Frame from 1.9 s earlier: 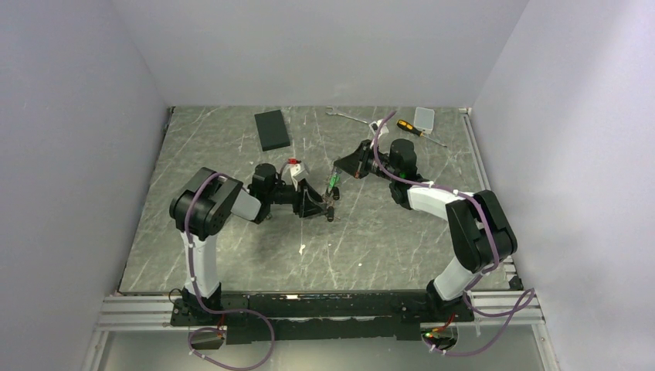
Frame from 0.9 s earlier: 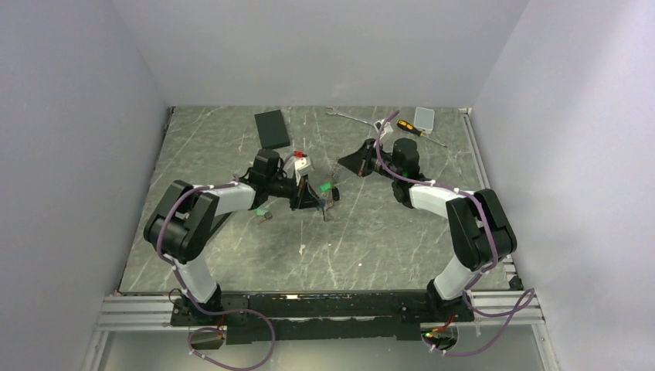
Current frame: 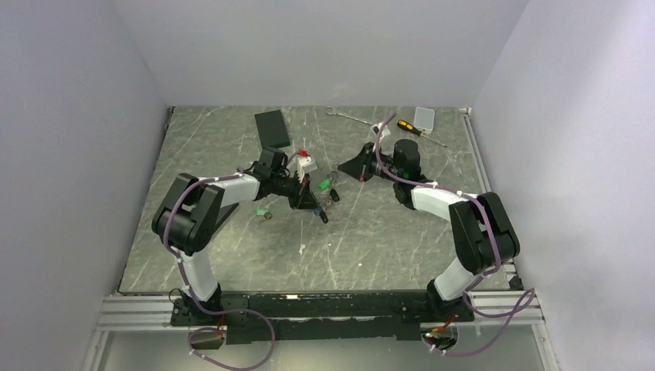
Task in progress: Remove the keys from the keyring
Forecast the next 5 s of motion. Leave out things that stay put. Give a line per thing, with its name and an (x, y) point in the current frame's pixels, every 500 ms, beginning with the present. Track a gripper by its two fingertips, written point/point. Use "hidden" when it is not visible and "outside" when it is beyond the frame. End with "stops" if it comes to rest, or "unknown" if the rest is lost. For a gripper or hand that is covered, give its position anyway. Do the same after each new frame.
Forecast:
robot's left gripper: (320, 208)/(320, 208) (323, 207)/(324, 209) (325, 206)/(327, 211) (314, 201)/(318, 208) (313, 199)/(317, 206) (310, 194)/(316, 202) (315, 201)/(317, 206) (315, 205)/(315, 205) (309, 192)/(309, 192) (310, 195)/(310, 195) (313, 185)/(313, 185)
robot's right gripper: (339, 166)/(339, 166) (336, 168)/(337, 168) (336, 168)/(336, 168) (328, 168)/(328, 168) (329, 163)/(329, 163) (328, 164)/(328, 164) (329, 163)/(329, 164) (330, 162)/(330, 162) (335, 165)/(335, 165) (342, 187)/(345, 186) (346, 193)/(350, 187)

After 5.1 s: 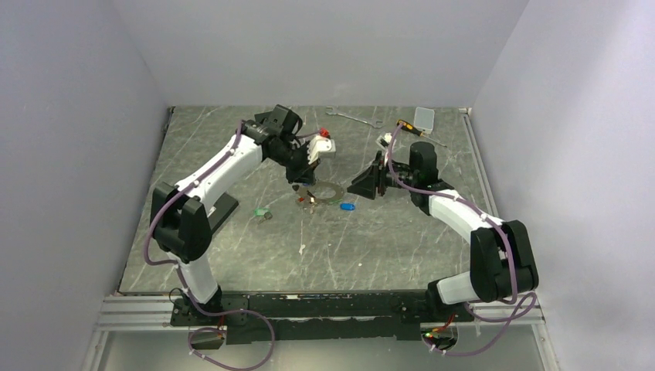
large metal keyring with tagged keys: (323, 194) (322, 208) (317, 214) (323, 212) stops
robot's right gripper: (348, 188)/(352, 181) (351, 178)/(355, 168) (351, 179)/(354, 169) (345, 186)/(346, 178) (337, 196)/(337, 188) (334, 196)/(334, 187) (333, 192)/(334, 183) (330, 193)/(330, 182) (327, 194)/(326, 183) (326, 197)/(325, 186) (327, 199)/(326, 183)

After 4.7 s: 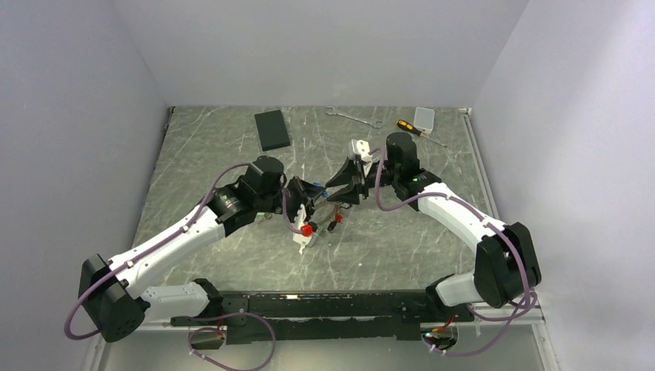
large metal keyring with tagged keys: (324, 211) (324, 205) (323, 201) (324, 204) (328, 205) (329, 211) (328, 220) (327, 229) (327, 231) (328, 232) (327, 225)
robot's left gripper: (323, 191)/(323, 191) (323, 185)/(323, 185) (323, 178)/(323, 178) (322, 177)/(322, 177) (320, 176)/(320, 178) (303, 167)/(302, 192) (311, 202)/(309, 215) (317, 210)/(313, 219) (322, 218)/(319, 222) (319, 220)/(318, 222) (318, 217)/(318, 217)
robot's right gripper: (327, 199)/(325, 186) (331, 197)/(330, 180) (333, 193)/(334, 178) (318, 191)/(320, 178) (318, 185)/(318, 185) (322, 193)/(322, 193) (320, 217)/(320, 217) (320, 219)/(320, 219) (320, 219)/(320, 219) (320, 220)/(320, 220) (320, 213)/(320, 212)

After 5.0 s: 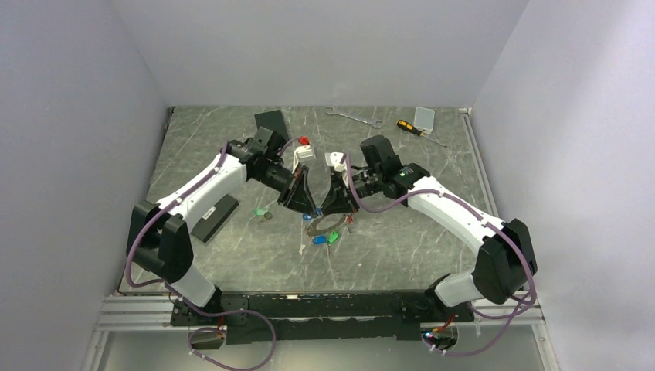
large metal keyring with tagged keys: (326, 224) (306, 215) (302, 211) (303, 208) (306, 210) (308, 214) (313, 214) (316, 219) (323, 219) (321, 216) (319, 214)
robot's left gripper: (317, 215)/(317, 215) (311, 195)/(311, 195) (306, 192)/(306, 192) (301, 189)/(301, 189) (301, 190)/(301, 190) (305, 189)/(305, 189) (309, 191)/(309, 191) (312, 204)/(312, 204) (318, 202)/(318, 202) (317, 195)/(317, 195) (315, 195)/(315, 195)
robot's right gripper: (320, 211)/(320, 211) (325, 201)/(325, 190) (340, 181)/(343, 166) (344, 163)/(355, 139) (337, 184)/(338, 161) (322, 195)/(321, 184) (319, 198)/(318, 190) (325, 200)/(326, 194) (334, 197)/(335, 192) (338, 198)/(340, 190) (329, 195)/(331, 186)

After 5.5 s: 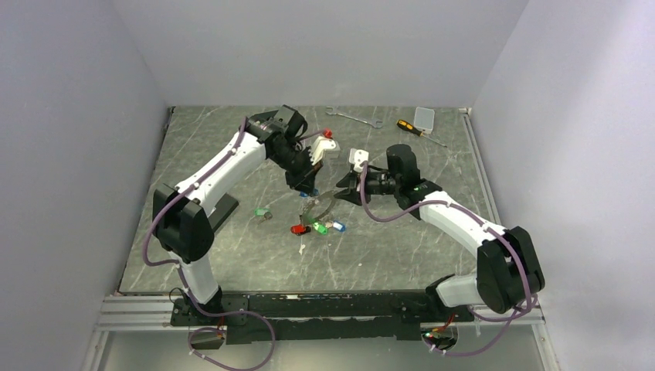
robot's right gripper: (334, 196)/(336, 186) (328, 198)/(329, 189) (323, 199)/(324, 190) (320, 195)/(320, 188) (320, 190)/(320, 190) (322, 189)/(322, 189) (318, 186)/(318, 186) (322, 189)/(322, 189) (322, 194)/(322, 194) (322, 193)/(322, 192) (327, 181)/(330, 170)

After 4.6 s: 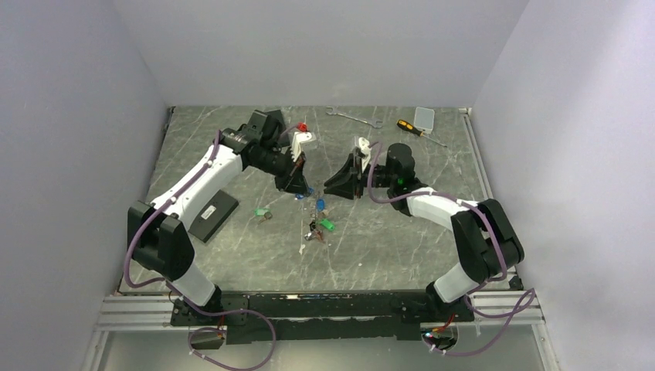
large metal keyring with tagged keys: (316, 211) (314, 198) (319, 201) (323, 200) (319, 196) (318, 194) (323, 197) (316, 199) (315, 198) (314, 195) (310, 192)
robot's left gripper: (310, 194)/(310, 194) (313, 183)/(313, 183) (319, 178)/(319, 178) (321, 178)/(321, 178) (322, 179)/(322, 179) (319, 176)/(319, 176) (315, 173)/(315, 173) (318, 177)/(318, 177) (320, 179)/(320, 179) (315, 175)/(315, 175) (313, 173)/(313, 173)
robot's right gripper: (324, 190)/(324, 184) (331, 179)/(333, 167) (332, 181)/(335, 168) (327, 182)/(329, 170) (325, 181)/(326, 175) stops

